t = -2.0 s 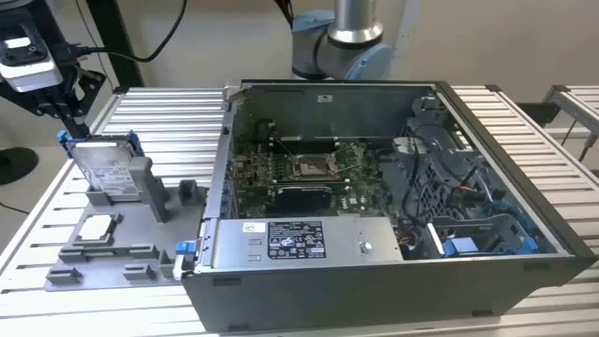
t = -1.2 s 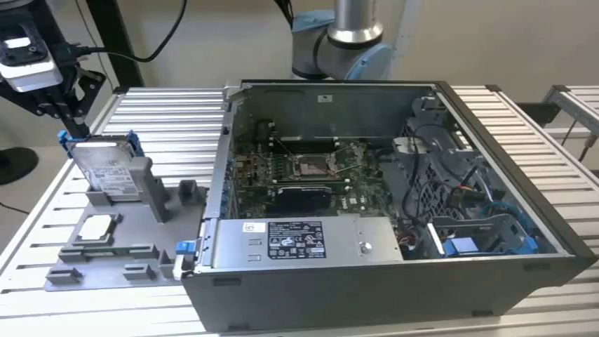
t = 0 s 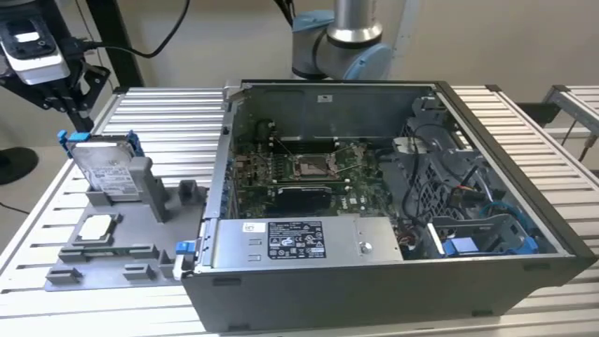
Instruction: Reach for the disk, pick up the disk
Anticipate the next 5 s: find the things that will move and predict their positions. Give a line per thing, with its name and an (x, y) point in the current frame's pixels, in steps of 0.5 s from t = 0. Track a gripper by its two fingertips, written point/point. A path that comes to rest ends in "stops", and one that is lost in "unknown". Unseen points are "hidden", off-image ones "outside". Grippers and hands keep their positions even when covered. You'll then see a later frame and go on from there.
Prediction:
gripper: (89, 130)/(89, 130) (92, 125)/(92, 125) (88, 125)/(88, 125) (81, 125)/(81, 125) (77, 127)/(77, 127) (74, 129)/(74, 129) stops

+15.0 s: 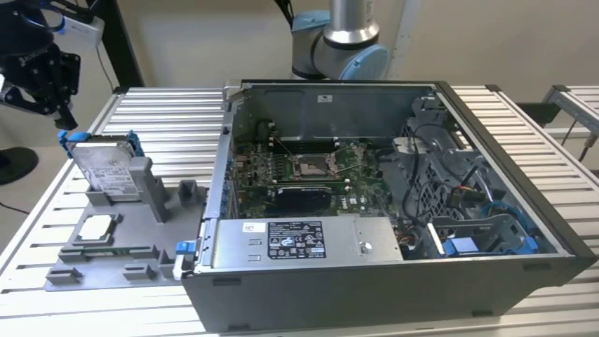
gripper: (70, 129)/(70, 129) (70, 129)/(70, 129) (71, 128)/(71, 128) (73, 127)/(73, 127) (82, 106)/(55, 137) (84, 103)/(52, 139) (84, 103)/(52, 139) (86, 106)/(55, 142) (88, 111)/(59, 147) (91, 116)/(64, 152) (94, 120)/(67, 156)

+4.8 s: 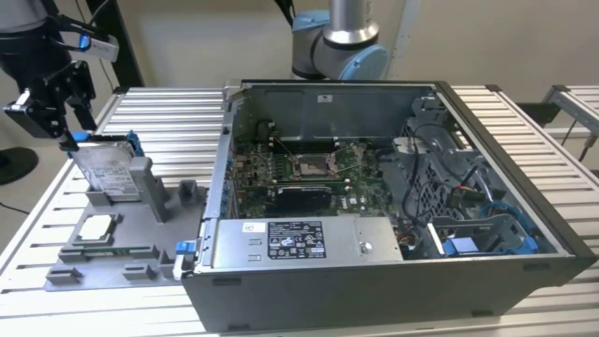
gripper: (93, 118)/(66, 155) (95, 123)/(69, 159) (96, 127)/(73, 164) (98, 131)/(76, 168) (100, 136)/(79, 172) (102, 140)/(82, 176) (104, 144)/(84, 180) (106, 147)/(87, 184) (107, 149)/(88, 185) (102, 169)/(100, 173) (101, 171)/(101, 171)

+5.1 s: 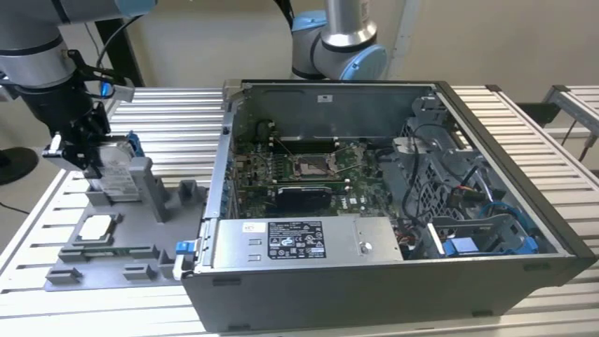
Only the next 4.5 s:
hard disk in blue caddy: (108, 168) (108, 168) (108, 168) (108, 168) (108, 168) (108, 168) (106, 164) (102, 157) (100, 149) (97, 141)
gripper: (101, 170)/(101, 170) (100, 169)/(100, 169) (100, 169)/(100, 169) (100, 170)/(100, 170) (100, 170)/(100, 170) (100, 170)/(100, 170) (100, 168)/(100, 168) (94, 159)/(94, 159) (88, 149)/(88, 149) (82, 139)/(82, 139)

